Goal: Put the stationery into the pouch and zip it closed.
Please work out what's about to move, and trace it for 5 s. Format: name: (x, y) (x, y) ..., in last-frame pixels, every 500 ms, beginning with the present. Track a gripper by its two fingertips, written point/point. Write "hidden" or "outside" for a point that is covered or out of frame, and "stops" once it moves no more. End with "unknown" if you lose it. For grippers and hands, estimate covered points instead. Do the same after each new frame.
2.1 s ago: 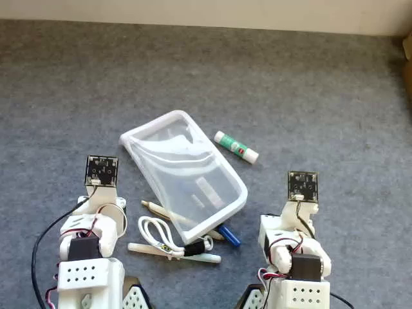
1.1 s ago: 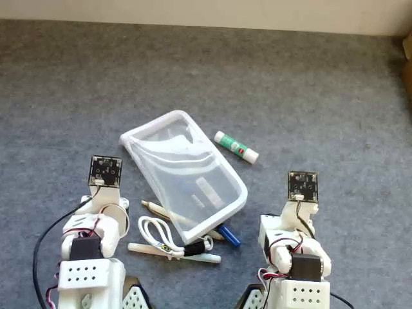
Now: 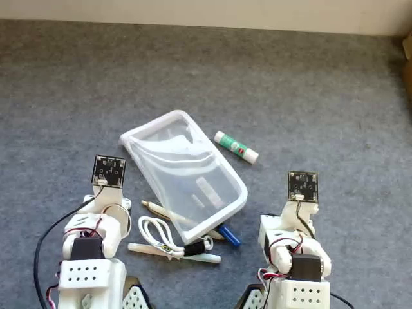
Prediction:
translucent zip pouch with cord: (185, 173) (185, 173) (185, 173) (185, 173) (185, 173) (185, 173) (183, 166) (178, 148) (176, 140) stops
right gripper: (276, 218)/(281, 218) (279, 210)/(284, 210) (283, 188)/(289, 189) (266, 201)/(272, 201) (233, 215)/(239, 213) (213, 230)/(219, 227) (199, 233)/(206, 229) (194, 217)/(201, 213) (194, 206)/(205, 201) (181, 225)/(203, 213) (176, 242)/(200, 227)

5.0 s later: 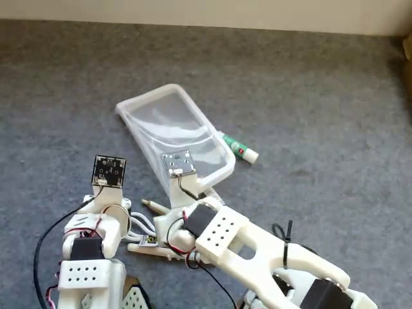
translucent zip pouch with cord: (176, 140) (176, 140) (176, 140) (176, 140) (179, 136) (182, 133) stops
beige ballpoint pen: (183, 219) (183, 218) (187, 213) stops
right gripper: (176, 242)/(200, 227) (174, 241)/(197, 226) (180, 231)/(198, 220) (184, 227)/(194, 221) (189, 218)/(197, 213) (200, 211)/(207, 205) (208, 211)/(218, 202) (209, 213)/(225, 199) (209, 212)/(230, 198) (210, 212)/(232, 201) (211, 215)/(230, 206)

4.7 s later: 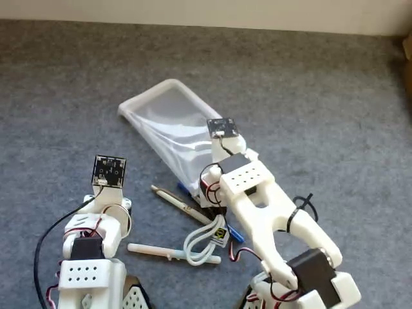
translucent zip pouch with cord: (183, 133) (183, 133) (183, 133) (184, 133) (185, 133) (186, 133) (185, 133) (182, 134) (178, 135) (174, 136) (174, 134)
left gripper: (117, 209)/(121, 209) (117, 209)/(121, 209) (117, 209)/(121, 209) (117, 209)/(121, 209) (112, 200)/(117, 201) (105, 186)/(110, 186) (102, 175)/(112, 177) (112, 177)/(144, 184) (121, 178)/(171, 188) (124, 176)/(174, 187) (128, 176)/(174, 187)
right gripper: (210, 213)/(232, 203) (211, 216)/(229, 207) (212, 217)/(225, 211) (211, 207)/(221, 202) (210, 197)/(219, 193) (208, 194)/(217, 189) (205, 191)/(214, 187) (199, 192)/(208, 188) (193, 195)/(202, 190) (189, 193)/(198, 188) (187, 188)/(196, 183)

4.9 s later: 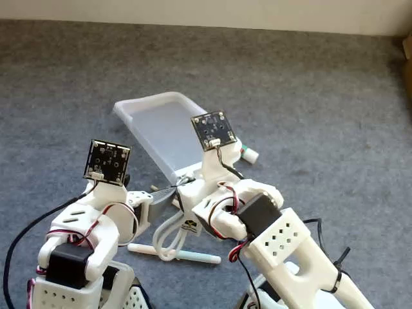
translucent zip pouch with cord: (173, 135) (175, 131) (177, 127) (180, 125) (186, 130) (191, 136) (195, 141) (196, 142) (197, 141) (198, 140) (202, 140)
left gripper: (128, 176)/(176, 189) (129, 174)/(169, 183) (130, 171)/(162, 177) (131, 169)/(154, 172) (133, 170)/(148, 173) (136, 176)/(166, 183) (140, 182)/(183, 192) (136, 180)/(182, 190) (140, 179)/(176, 187) (147, 179)/(170, 184) (145, 177)/(167, 180)
right gripper: (187, 188)/(196, 183) (188, 188)/(197, 183) (190, 188)/(199, 183) (191, 188)/(200, 184) (192, 191)/(201, 187) (198, 193)/(207, 189) (204, 195)/(213, 191) (206, 195)/(215, 191) stops

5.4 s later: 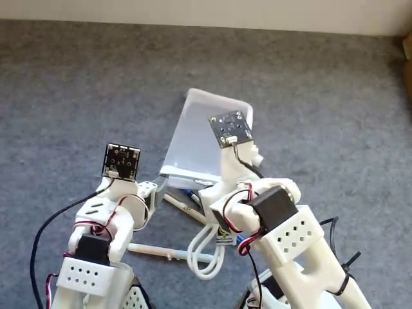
translucent zip pouch with cord: (207, 141) (208, 144) (202, 146) (175, 143) (156, 147) (151, 150) (143, 155) (135, 161) (128, 165) (122, 166) (108, 162)
left gripper: (139, 174)/(166, 177) (142, 171)/(160, 173) (141, 168)/(150, 169) (122, 168)/(128, 169) (106, 173)/(112, 173) (103, 174)/(108, 175) (97, 175)/(102, 175) (91, 176)/(97, 176) (85, 175)/(90, 176) (77, 169)/(82, 169) (60, 164)/(66, 165)
right gripper: (208, 195)/(217, 191) (206, 200)/(215, 195) (205, 204)/(214, 198) (205, 203)/(214, 198) (209, 201)/(222, 195) (213, 201)/(240, 190) (215, 198)/(244, 186) (217, 195)/(248, 182) (220, 191)/(252, 178) (224, 184)/(255, 172) (222, 165)/(252, 154)

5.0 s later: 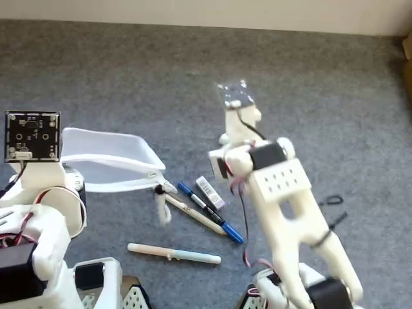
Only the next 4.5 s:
translucent zip pouch with cord: (108, 162) (108, 162) (108, 158) (106, 149) stops
green and white glue stick: (241, 149) hidden (241, 149) (241, 149) (241, 149) (240, 149) (239, 149) (240, 149) (244, 154) (250, 165)
left gripper: (60, 164)/(66, 165) (60, 164)/(66, 165) (62, 154)/(67, 153) (59, 142)/(65, 141) stops
right gripper: (221, 165)/(252, 155) (225, 155)/(253, 143) (228, 153)/(252, 141) (228, 153)/(252, 140) (228, 152)/(250, 139) (229, 150)/(247, 139) (229, 149)/(243, 140) (230, 147)/(242, 140) (233, 149)/(246, 143) (238, 157)/(252, 151)

